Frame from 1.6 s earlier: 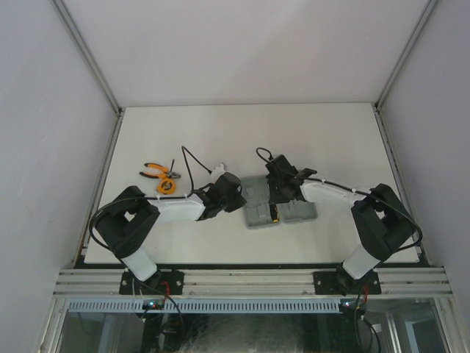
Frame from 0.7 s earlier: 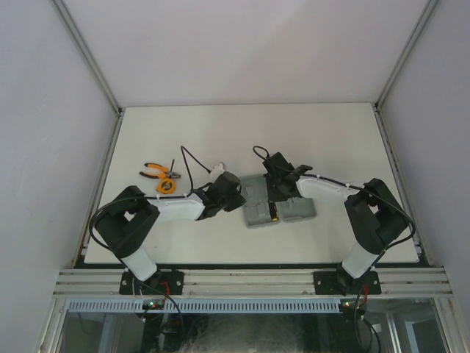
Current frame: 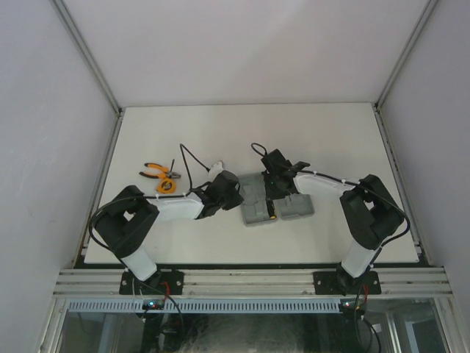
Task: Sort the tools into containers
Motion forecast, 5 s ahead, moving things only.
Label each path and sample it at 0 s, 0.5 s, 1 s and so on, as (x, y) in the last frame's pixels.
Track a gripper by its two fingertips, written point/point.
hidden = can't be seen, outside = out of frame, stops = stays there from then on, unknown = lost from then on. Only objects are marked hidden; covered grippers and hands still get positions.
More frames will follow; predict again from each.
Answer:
open grey tool case: (275, 196) (275, 196) (275, 196) (275, 197) (281, 206) (285, 213) (282, 210) stops
black and yellow screwdriver: (269, 199) (269, 199) (269, 199) (269, 200) (274, 208) (278, 215) (275, 213) stops
robot's left gripper: (243, 200)/(243, 200) (243, 200)/(243, 200) (243, 199)/(243, 199) (243, 199)/(243, 199) (250, 205)/(250, 205) (252, 207)/(252, 207) (248, 209)/(248, 209) (245, 211)/(248, 210) (240, 208)/(245, 207) (242, 213)/(247, 212) (246, 212)/(247, 212)
robot's right gripper: (269, 202)/(270, 202) (269, 203)/(270, 203) (269, 203)/(270, 203) (270, 203)/(270, 203) (273, 211)/(277, 210) (275, 202)/(287, 201) (286, 208)/(302, 209) (284, 203)/(305, 207) (276, 216)/(288, 215) (272, 219)/(280, 219) (274, 219)/(278, 219)

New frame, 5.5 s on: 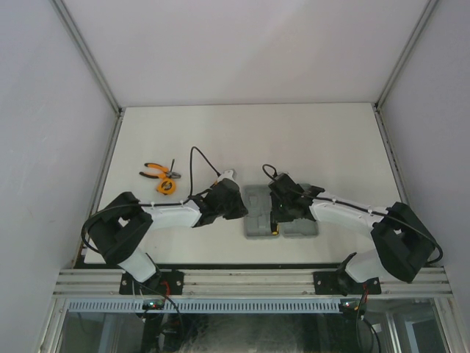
robot's left gripper: (246, 212)/(247, 212) (246, 211)/(246, 211) (245, 210)/(245, 210) (245, 210)/(245, 210) (246, 217)/(248, 217) (235, 209)/(242, 209) (197, 198)/(204, 196) (173, 206)/(185, 199) (173, 213)/(188, 203) (176, 208)/(191, 197) (178, 206)/(192, 197)
robot's right gripper: (273, 220)/(276, 219) (272, 222)/(274, 222) (271, 222)/(273, 222) (273, 219)/(274, 219) (276, 219)/(279, 219) (277, 211)/(284, 210) (282, 215)/(290, 214) (282, 218)/(292, 218) (283, 218)/(294, 218) (285, 219)/(295, 219) (286, 220)/(297, 221)

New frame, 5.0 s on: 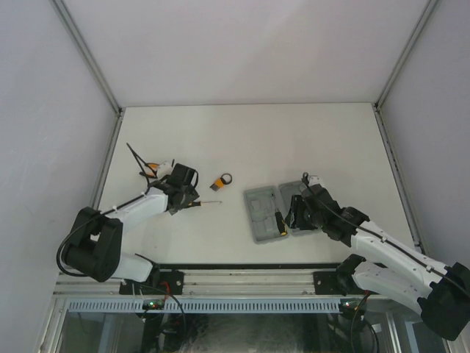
black and yellow screwdriver: (198, 204) (200, 205) (199, 212) (200, 212) (202, 209) (205, 205) (222, 206) (243, 210) (249, 211) (249, 210) (257, 210)
robot's left gripper: (179, 206)/(192, 197) (182, 204)/(190, 199) (185, 202)/(192, 200) (184, 204)/(195, 201) (190, 204)/(194, 202) (193, 193)/(197, 191) (228, 190)/(231, 189) (246, 193)/(249, 193) (247, 193)/(250, 193) (247, 192)/(250, 193) (237, 188)/(244, 189)
robot's right gripper: (286, 221)/(297, 221) (286, 221)/(297, 221) (287, 221)/(297, 221) (287, 221)/(297, 221) (287, 220)/(297, 220) (282, 214)/(292, 214) (251, 203)/(260, 202) (244, 204)/(249, 203) (246, 203)/(252, 201) (245, 203)/(247, 203) (253, 202)/(255, 202)

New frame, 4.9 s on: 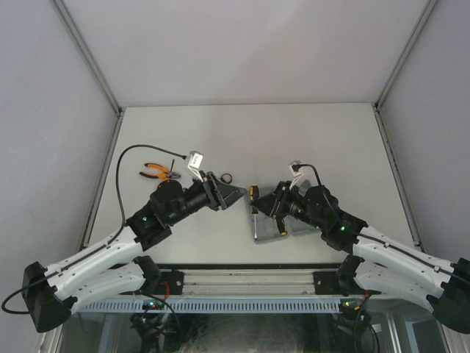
black and yellow screwdriver: (255, 210) (271, 211) (282, 205) (278, 205) (274, 205) (270, 204) stops
robot's left gripper: (239, 188)/(246, 190) (219, 185)/(231, 186) (207, 189)/(220, 187) (208, 193)/(221, 191) (221, 195)/(231, 194) (235, 196)/(243, 196) (242, 205)/(249, 204) stops
robot's right gripper: (251, 202)/(254, 202) (271, 201)/(274, 201) (281, 197)/(284, 197) (276, 196)/(279, 196) (268, 198)/(271, 198) (267, 198)/(270, 197) stops

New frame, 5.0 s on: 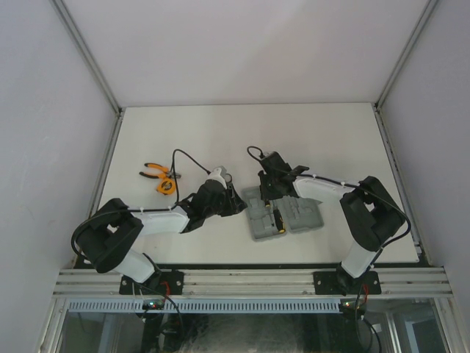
robot's left gripper: (240, 206)/(246, 205) (239, 207)/(245, 206) (237, 208)/(243, 207) (231, 212)/(238, 211) (228, 212)/(235, 211) (227, 210)/(234, 209) (228, 208)/(236, 207) (235, 204)/(244, 202) (241, 203)/(249, 201) (244, 205)/(250, 204) (250, 203)/(251, 202)

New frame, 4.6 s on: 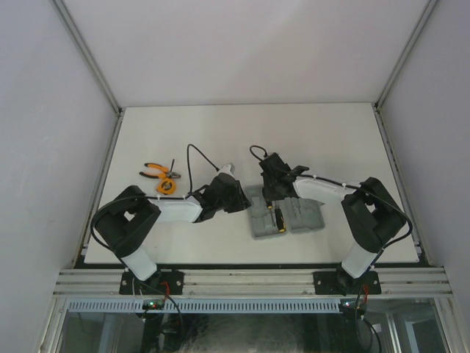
open grey tool case: (283, 209) (285, 209) (285, 210) (280, 211) (271, 213) stops
black and yellow screwdriver: (278, 212) (279, 212) (279, 213) (274, 215) (266, 217) stops
black and yellow screwdriver: (269, 207) (270, 207) (270, 208) (265, 209) (257, 212) stops
robot's left gripper: (247, 205)/(250, 204) (250, 202)/(251, 202) (250, 202)/(251, 202) (248, 203)/(249, 203) (236, 210)/(236, 209) stops
robot's right gripper: (268, 198)/(270, 197) (270, 196)/(272, 196) (267, 190)/(269, 190) (267, 195)/(269, 195) (260, 203)/(263, 203) (256, 208)/(258, 207) (255, 203)/(257, 203) (255, 200)/(257, 199) (255, 201)/(257, 200) (255, 202)/(257, 202) (255, 205)/(257, 204)

